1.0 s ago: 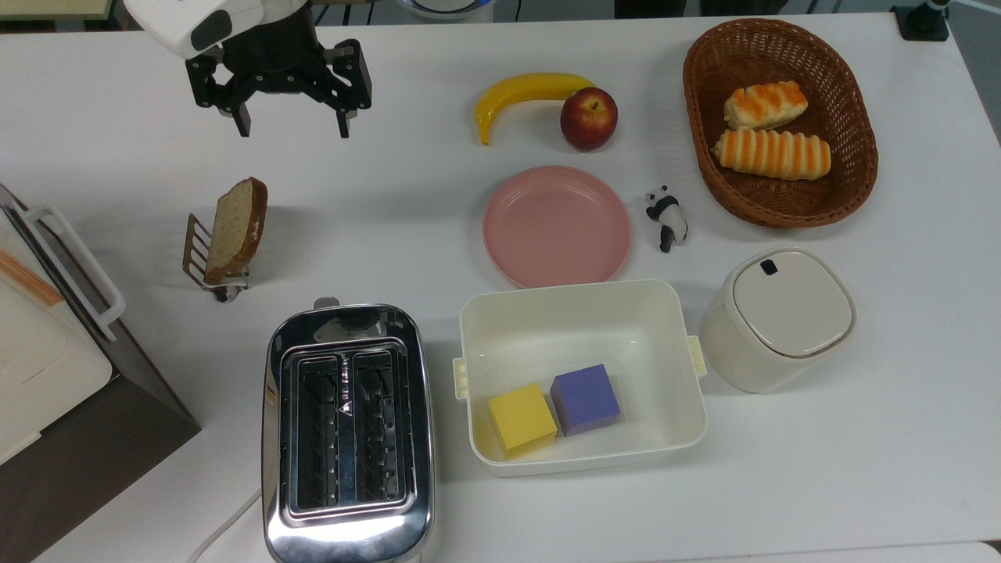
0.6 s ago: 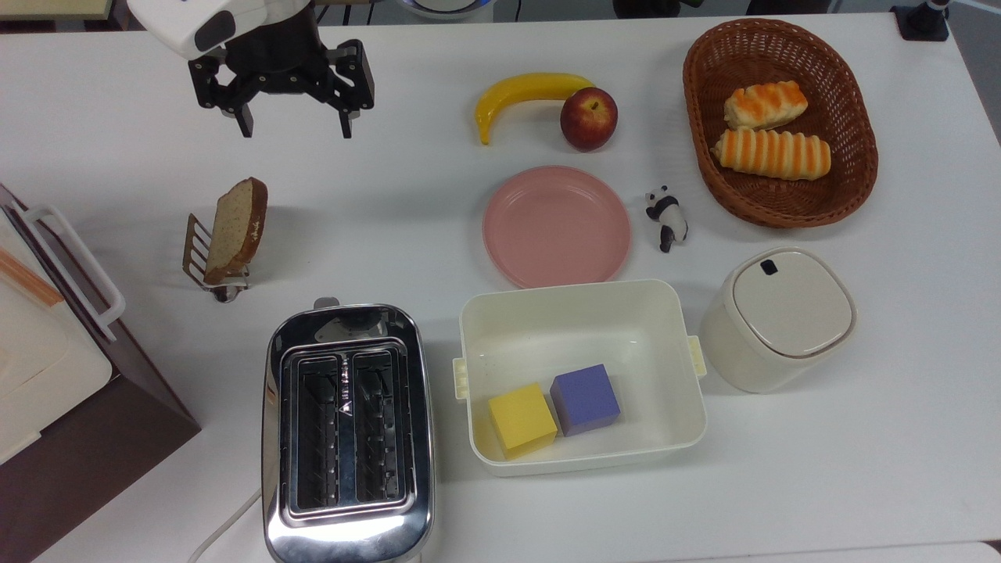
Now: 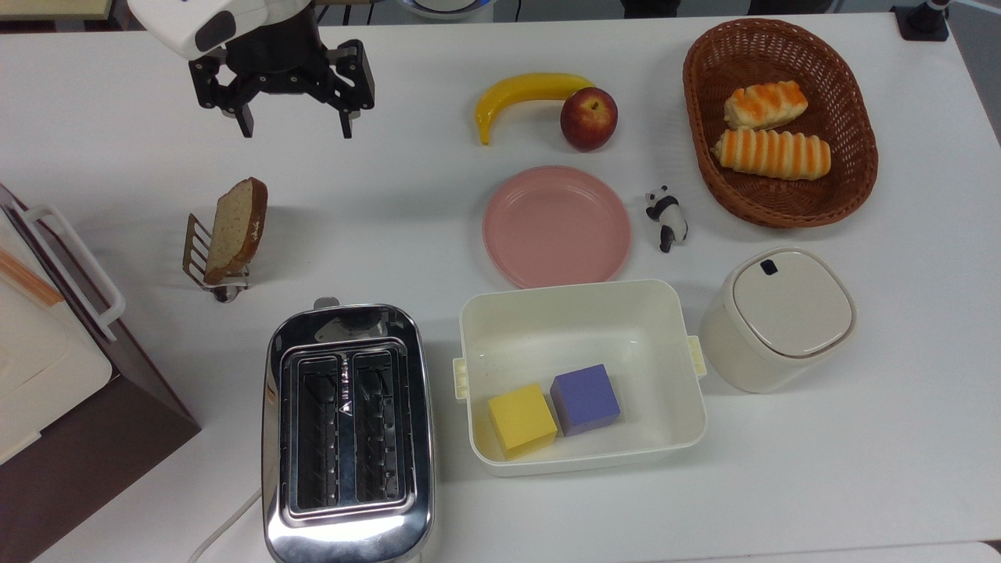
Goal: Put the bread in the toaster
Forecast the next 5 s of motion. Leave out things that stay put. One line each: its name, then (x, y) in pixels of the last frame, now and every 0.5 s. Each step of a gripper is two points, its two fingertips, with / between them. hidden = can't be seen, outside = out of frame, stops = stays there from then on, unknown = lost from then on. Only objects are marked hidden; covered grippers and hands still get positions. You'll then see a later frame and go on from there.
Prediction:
slice of bread: (236, 231) (236, 231) (236, 231) (236, 231) (236, 232) (230, 235) (219, 233) (186, 230) (198, 277) (241, 341) (291, 379)
gripper: (254, 129)/(344, 130) (234, 125)/(324, 128) (204, 135)/(291, 143) (202, 166)/(282, 174) (215, 187)/(279, 192) (242, 191)/(250, 192) (226, 184)/(234, 185) (192, 160)/(200, 161) (208, 213)/(217, 214) (258, 268)/(268, 269) (316, 306)/(326, 306)

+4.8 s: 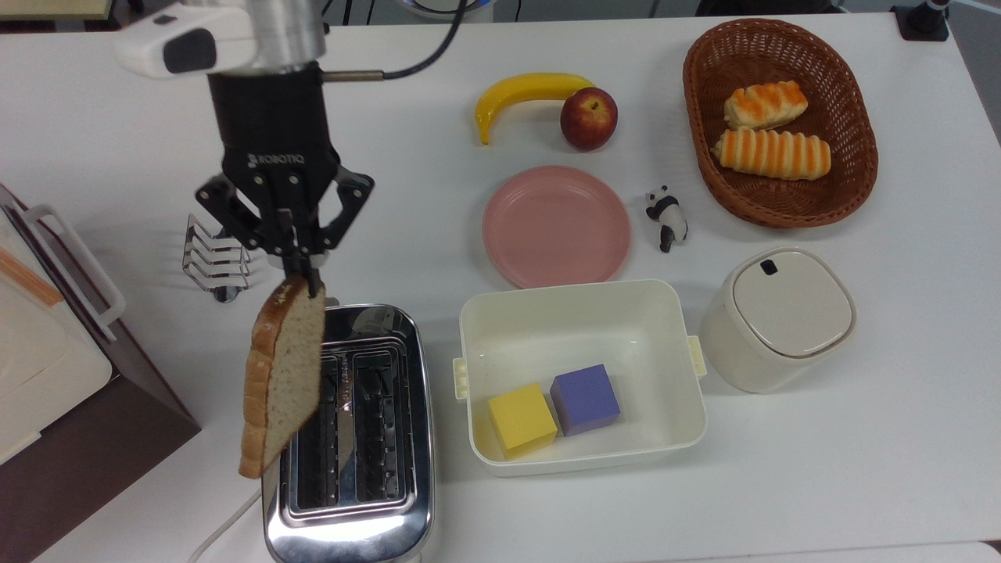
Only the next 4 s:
slice of bread: (283, 374) (302, 386) (320, 397) (332, 391) (324, 387) (328, 414) (332, 431) stops
gripper: (300, 292)/(310, 292) (326, 321)/(335, 321) (337, 324)/(346, 324) (347, 314)/(356, 314) (343, 310)/(353, 310) (310, 304)/(380, 302) (294, 297)/(384, 295) (301, 257)/(391, 253) (303, 196)/(391, 192)

